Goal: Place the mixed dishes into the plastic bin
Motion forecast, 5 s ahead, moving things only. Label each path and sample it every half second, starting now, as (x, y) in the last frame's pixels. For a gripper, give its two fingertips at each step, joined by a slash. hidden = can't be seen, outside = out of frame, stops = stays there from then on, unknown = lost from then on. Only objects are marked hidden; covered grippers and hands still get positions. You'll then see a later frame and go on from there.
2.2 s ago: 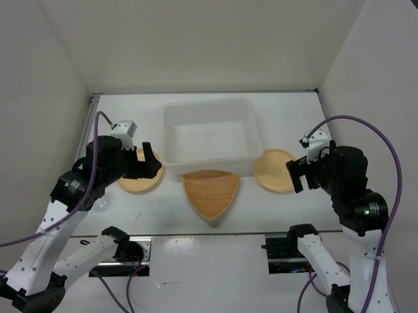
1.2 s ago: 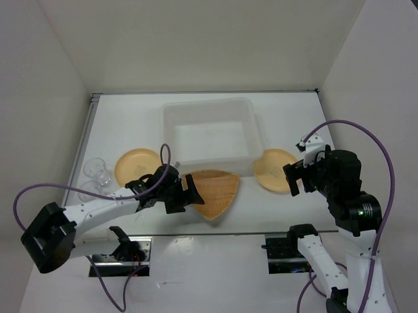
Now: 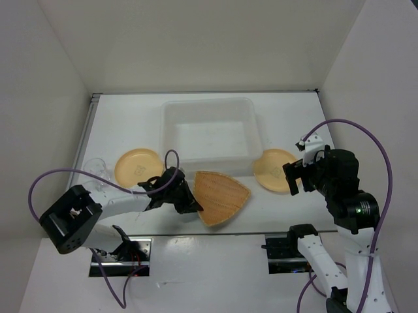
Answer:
triangular wicker dish: (219, 197) (219, 161) (218, 120) (220, 122) (217, 129) stops
round tan plate: (278, 170) (278, 170) (278, 170) (278, 170) (278, 170) (278, 170) (278, 170) (278, 170) (278, 170) (281, 159) (292, 115)
robot's left gripper: (202, 209)/(202, 209) (219, 169)/(219, 169) (207, 134)/(207, 134) (214, 134)/(214, 134) (211, 145)/(217, 135) (214, 120)/(230, 105) (185, 122)/(210, 121) (152, 149)/(176, 146) (158, 154)/(182, 149) (156, 162)/(179, 157) (150, 162)/(173, 157)
robot's right gripper: (286, 175)/(311, 164) (287, 175)/(312, 164) (288, 175)/(313, 164) (289, 175)/(314, 165) (288, 176)/(314, 166) (300, 159)/(329, 152) (302, 160)/(327, 153) (302, 159)/(322, 159) (294, 169)/(309, 169) (290, 173)/(290, 173) (321, 156)/(321, 156)

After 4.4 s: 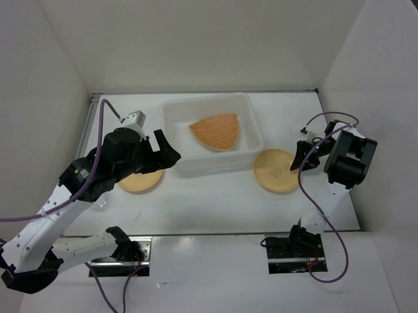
round tan plate: (278, 170) (289, 127) (284, 95) (207, 120) (214, 125) stops
round tan plate: (139, 170) (139, 170) (139, 170) (139, 170) (139, 170) (139, 170) (139, 170) (139, 170) (139, 170) (141, 167) (142, 154)
robot's left gripper: (157, 160)/(180, 154) (154, 162)/(176, 156) (147, 162)/(170, 157) (136, 172)/(158, 164) (128, 189)/(148, 177) (140, 199)/(155, 182) (142, 206)/(143, 185) (141, 209)/(146, 188) (143, 198)/(143, 177) (143, 191)/(142, 176) (143, 178)/(143, 178)
robot's right gripper: (290, 169)/(296, 171) (302, 171)/(302, 171) (299, 78)/(299, 78) (223, 109)/(223, 109) (228, 112)/(232, 108) (243, 88)/(260, 76) (294, 122)/(313, 117) (291, 148)/(311, 142) (290, 151)/(309, 146) (290, 155)/(309, 149) (290, 160)/(309, 157)

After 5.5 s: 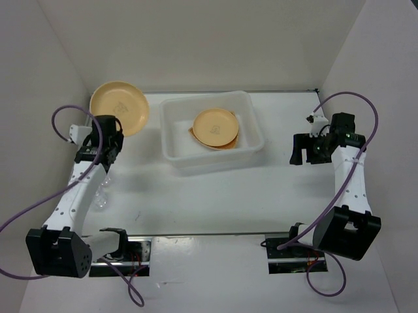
round tan plate: (120, 109) (171, 74) (223, 107) (221, 119) (215, 125) stops
clear plastic cup: (97, 172) (97, 172) (97, 172) (97, 172) (97, 172) (97, 172) (97, 172) (97, 172) (100, 170) (129, 87) (154, 97)
robot's left gripper: (118, 134)/(118, 134) (157, 95)/(157, 95) (204, 117)/(204, 117) (201, 129)/(201, 129) (191, 130)/(205, 122) (138, 94)/(162, 86) (103, 157)/(125, 150) (97, 169)/(118, 161) (108, 165)/(108, 165) (129, 77)/(129, 77) (189, 128)/(189, 128)

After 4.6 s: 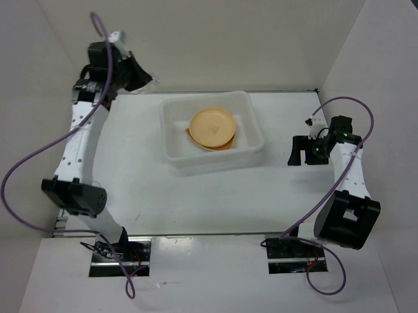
clear plastic cup: (144, 82) (157, 101) (169, 119) (178, 133) (178, 133) (178, 133) (178, 133) (178, 133) (178, 133) (178, 133) hidden
clear plastic cup: hidden hidden hidden (93, 195) (93, 195) (93, 195) (93, 195) (97, 186) (102, 175) (141, 114) (166, 125)
robot's left gripper: (151, 78)/(151, 78) (188, 129)/(188, 129) (183, 130)/(185, 131) (156, 102)/(180, 100) (94, 161)/(117, 149) (89, 176)/(110, 160) (93, 180)/(112, 166) (97, 185)/(115, 171) (108, 182)/(110, 180) (147, 96)/(150, 95) (186, 138)/(189, 138)

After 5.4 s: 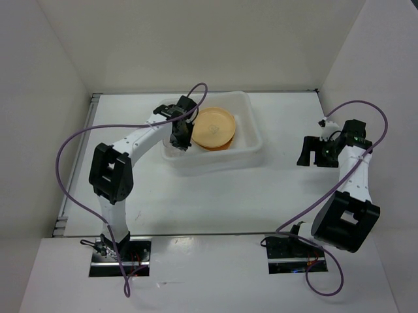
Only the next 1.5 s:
robot's left gripper: (182, 148)/(185, 149) (183, 148)/(186, 148) (171, 121)/(194, 123) (112, 146)/(138, 142)

